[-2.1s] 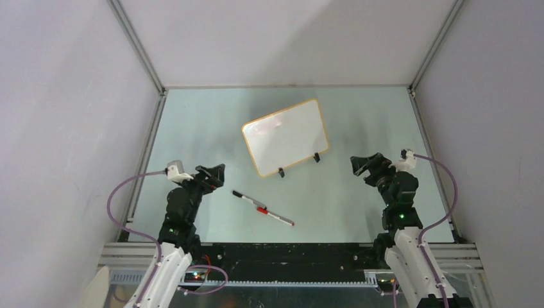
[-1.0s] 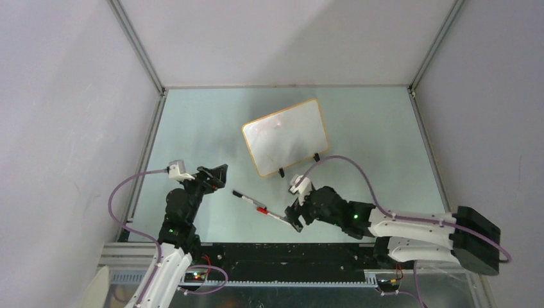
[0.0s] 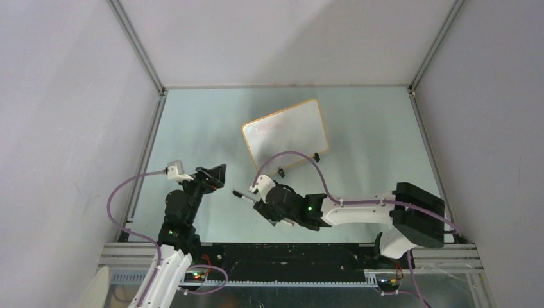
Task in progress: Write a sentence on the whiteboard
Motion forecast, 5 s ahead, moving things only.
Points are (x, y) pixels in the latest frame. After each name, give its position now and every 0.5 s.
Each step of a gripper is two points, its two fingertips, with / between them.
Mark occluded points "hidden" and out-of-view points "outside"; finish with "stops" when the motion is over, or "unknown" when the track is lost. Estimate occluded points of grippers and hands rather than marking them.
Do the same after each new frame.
black marker: (251, 201) (251, 201) (251, 200) (252, 197) (250, 186) (248, 189) (248, 189) (249, 188) (247, 185) (245, 182) (243, 180)
black marker cap: (237, 194) (237, 194) (238, 192) (239, 190) (236, 177) (234, 179) (234, 179) (234, 178) (232, 174) (230, 170) (228, 168)
robot's left gripper: (207, 170)/(224, 164) (193, 179)/(207, 167) (190, 184)/(203, 170) (201, 175)/(215, 165) (226, 175)/(232, 167) (231, 172)/(232, 169) (234, 176)/(236, 173) (237, 175)/(237, 175) (232, 167)/(232, 167) (228, 163)/(228, 163) (228, 163)/(228, 163)
robot's right gripper: (265, 212)/(274, 199) (256, 205)/(265, 193) (253, 206)/(260, 197) (258, 200)/(258, 200) (254, 189)/(254, 189) (253, 192)/(253, 192) (253, 192)/(253, 192) (248, 196)/(261, 184) (247, 187)/(262, 176) (237, 178)/(248, 172) (233, 176)/(240, 171)

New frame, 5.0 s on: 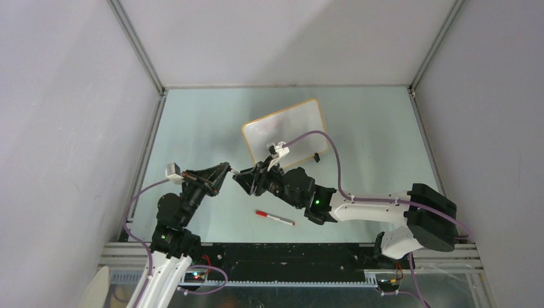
black marker: (243, 180) (243, 180) (251, 180) (295, 185) (322, 181) (326, 183) (329, 184) (339, 182) (350, 181) (358, 180) (356, 174)
black marker cap: (228, 168) (227, 168) (226, 167) (220, 167) (219, 176) hidden (224, 177) (224, 177) (224, 177) (224, 177) hidden
robot's left gripper: (228, 163)/(228, 163) (228, 163)/(228, 163) (229, 165)/(229, 165) (217, 164)/(217, 164) (216, 174)/(216, 174) (222, 170)/(222, 170) (225, 174)/(227, 174) (214, 174)/(225, 170) (215, 175)/(234, 166) (219, 175)/(236, 168) (219, 173)/(237, 170)
robot's right gripper: (234, 175)/(240, 172) (236, 174)/(237, 174) (240, 176)/(241, 176) (293, 183)/(294, 182) (317, 179)/(318, 179) (322, 181)/(323, 180) (324, 182)/(325, 182) (324, 182)/(325, 182) (338, 177)/(339, 177) (349, 175)/(350, 176) (349, 174)/(351, 174)

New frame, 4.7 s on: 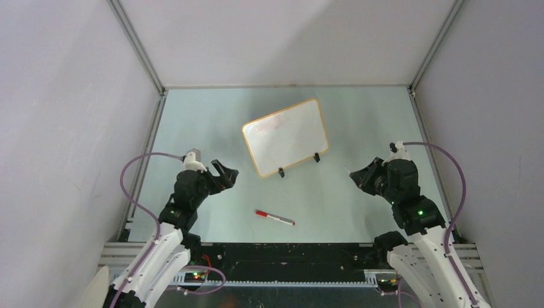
black marker: (361, 180) (350, 169) (345, 160) (338, 148) (324, 124) (309, 104) (297, 107) (282, 118) (276, 125) (273, 129) (269, 131)
robot's left gripper: (218, 177)/(236, 171) (216, 171)/(235, 170) (215, 171)/(234, 170) (219, 169)/(238, 171) (223, 167)/(241, 168) (225, 158)/(244, 161) (229, 138)/(243, 140) (243, 136)/(253, 141) (247, 137)/(253, 139) stops
robot's right gripper: (352, 175)/(353, 175) (343, 165)/(345, 165) (334, 157)/(335, 157) (336, 139)/(337, 139) (315, 128)/(316, 129) (311, 89)/(312, 89) (299, 100)/(300, 99) (275, 119)/(276, 118) (272, 123)/(273, 122) (267, 130)/(268, 129) (264, 129)/(265, 129)

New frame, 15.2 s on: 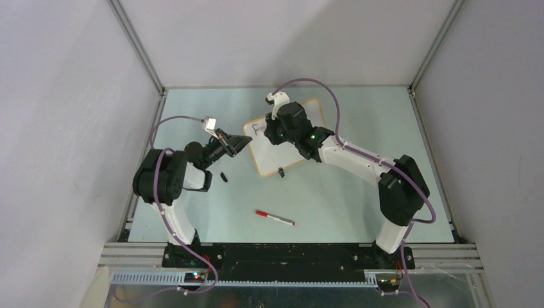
black marker: (272, 134) (277, 131) (281, 133) (283, 122) (285, 104) (286, 116) (280, 121) (277, 126) (275, 130) stops
robot's right gripper: (267, 132)/(268, 131) (272, 131)/(273, 130) (278, 133)/(279, 133) (279, 114)/(280, 114) (284, 103)/(286, 102) (281, 114)/(282, 114) (275, 120)/(276, 120) (274, 123)/(275, 122) (271, 127)/(272, 127) stops

